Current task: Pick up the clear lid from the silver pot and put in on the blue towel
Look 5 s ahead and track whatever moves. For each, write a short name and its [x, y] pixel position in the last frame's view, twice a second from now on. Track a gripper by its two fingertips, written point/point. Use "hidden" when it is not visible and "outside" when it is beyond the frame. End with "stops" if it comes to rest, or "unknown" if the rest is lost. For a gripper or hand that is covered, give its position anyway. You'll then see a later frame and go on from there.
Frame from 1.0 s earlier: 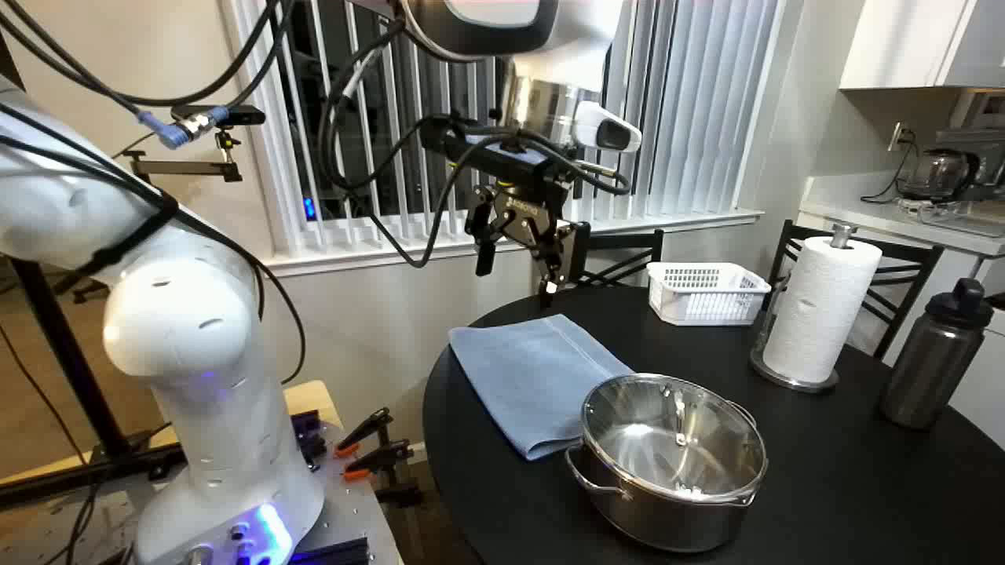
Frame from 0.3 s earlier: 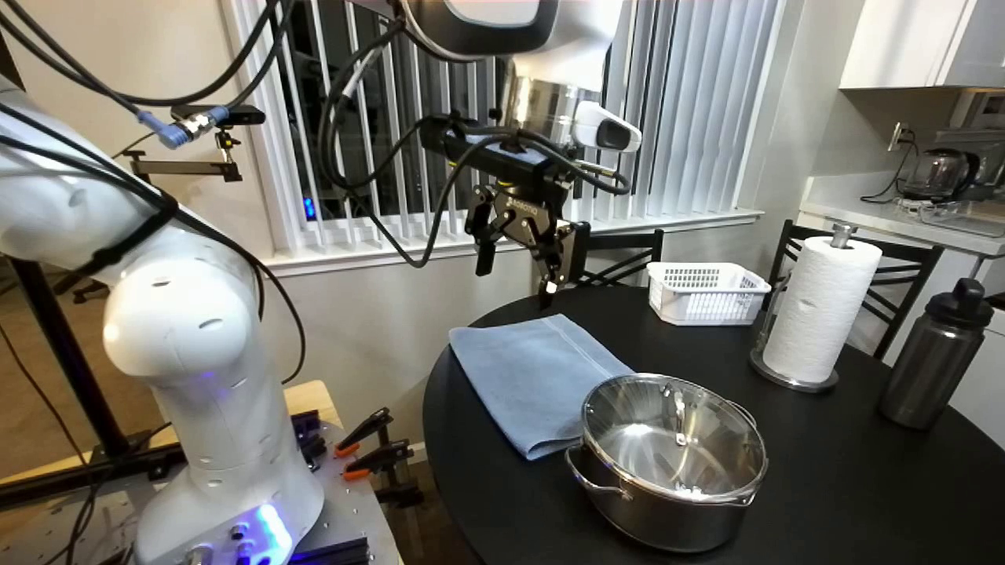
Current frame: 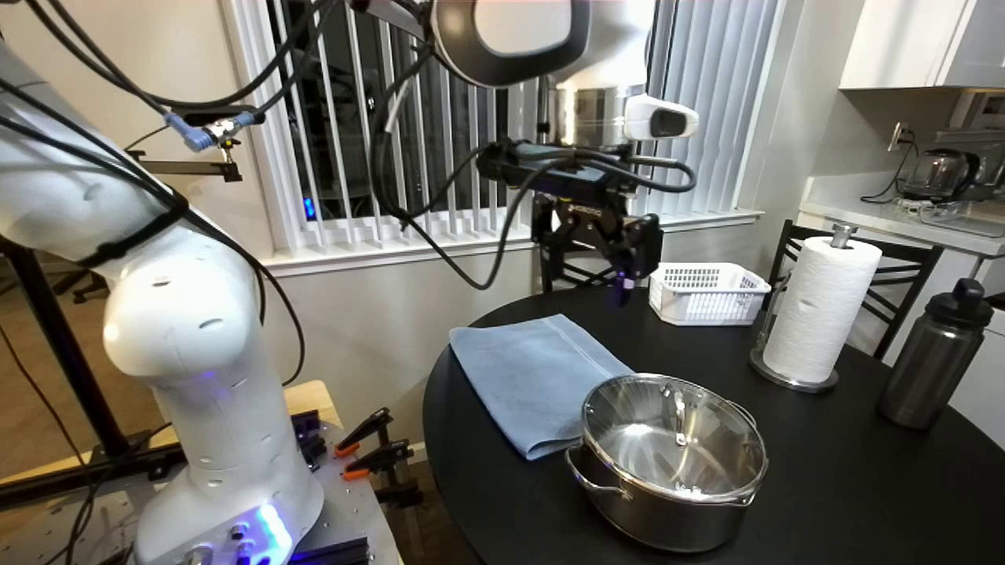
clear glass lid: [674, 436] [674, 436] [674, 436] [674, 436] [674, 436] [674, 436] [674, 436] [680, 417] [687, 397] [679, 374] [614, 335]
gripper: [618, 305]/[558, 281] [687, 337]/[621, 315] [725, 384]/[654, 364] [736, 398]/[665, 389] [734, 393]/[664, 389] [723, 396]/[657, 393] [707, 399]/[663, 397] [686, 402]/[673, 401] [687, 399]/[674, 398] [694, 337]/[682, 337] [626, 300]/[616, 301]

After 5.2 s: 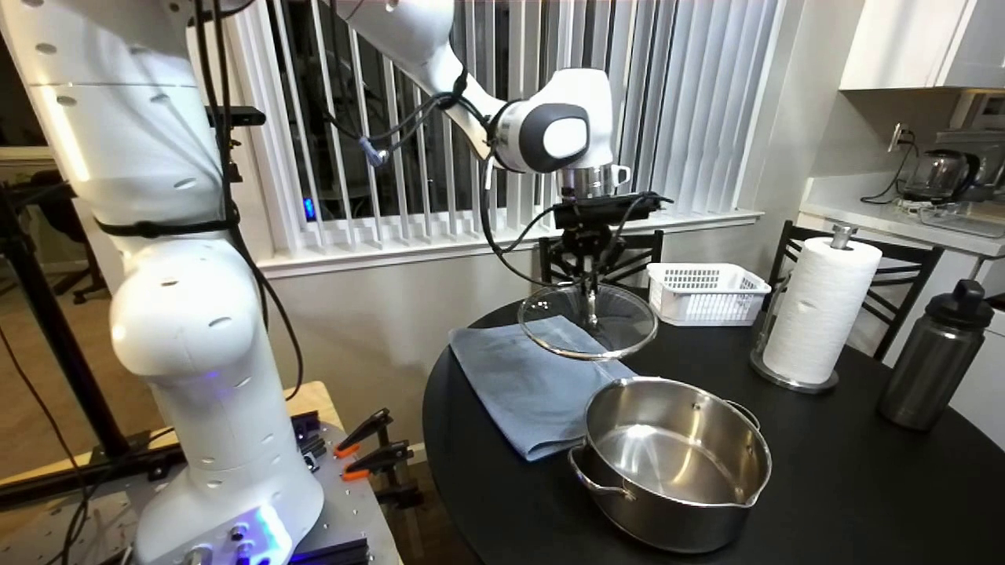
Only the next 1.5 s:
clear glass lid: [587, 320] [550, 346] [555, 360] [557, 363]
gripper: [593, 292]/[584, 293] [554, 321]/[546, 323] [559, 332]/[551, 333] [564, 339]/[556, 340]

